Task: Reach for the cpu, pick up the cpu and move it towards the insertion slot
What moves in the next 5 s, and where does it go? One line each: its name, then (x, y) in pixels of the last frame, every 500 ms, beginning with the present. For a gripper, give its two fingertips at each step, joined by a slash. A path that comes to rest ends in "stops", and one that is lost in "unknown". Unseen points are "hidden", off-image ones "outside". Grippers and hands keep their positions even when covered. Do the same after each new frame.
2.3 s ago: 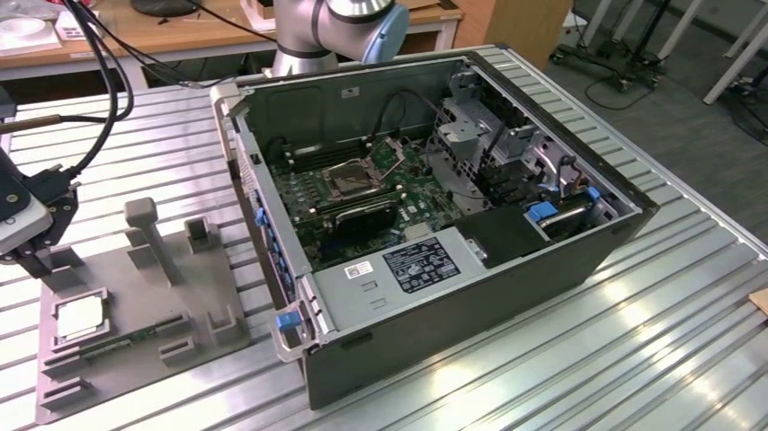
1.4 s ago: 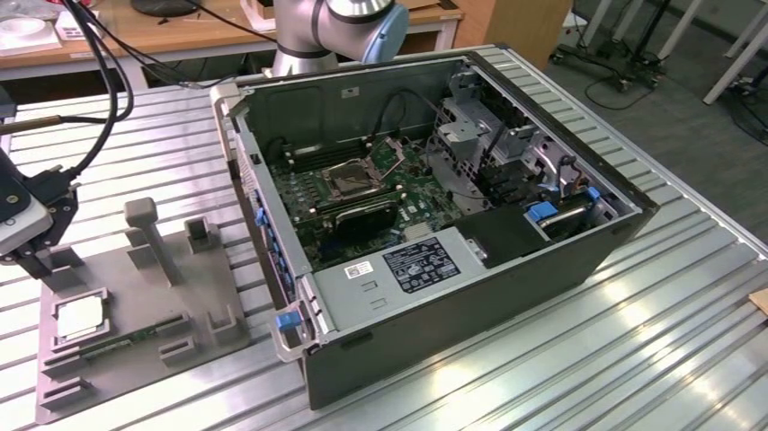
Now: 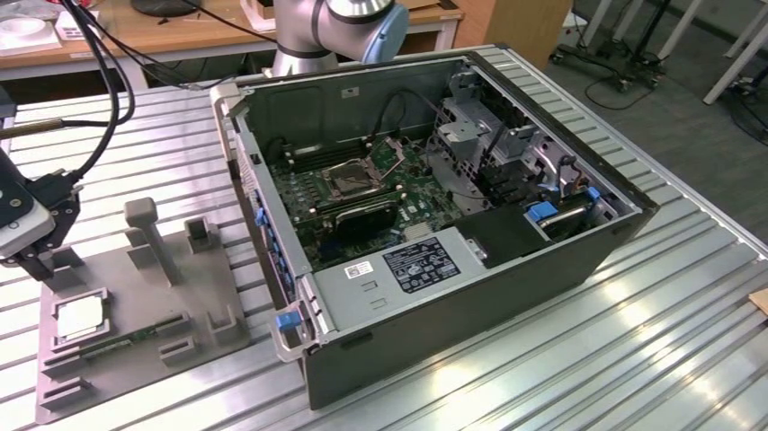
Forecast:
black two-finger gripper: (41, 280)/(49, 277) (41, 281)/(49, 277) (42, 283)/(50, 279) (44, 285)/(53, 281) (45, 285)/(53, 282) (46, 286)/(54, 283) (46, 287)/(55, 284) (47, 288)/(56, 284) (49, 290)/(57, 286) (51, 294)/(60, 290) (54, 299)/(63, 295)

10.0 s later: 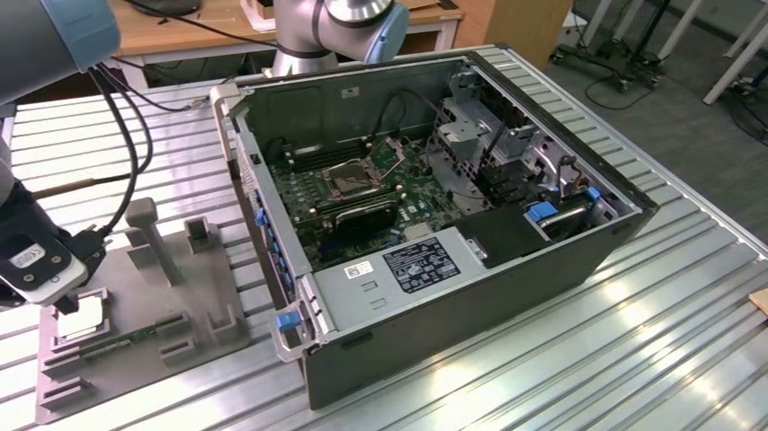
black two-finger gripper: (66, 314)/(74, 310) (66, 314)/(74, 310) (67, 315)/(75, 311) (68, 317)/(77, 314) (64, 319)/(81, 312) (59, 321)/(86, 310) (54, 322)/(91, 309) (49, 324)/(97, 307) (41, 327)/(104, 304) stops

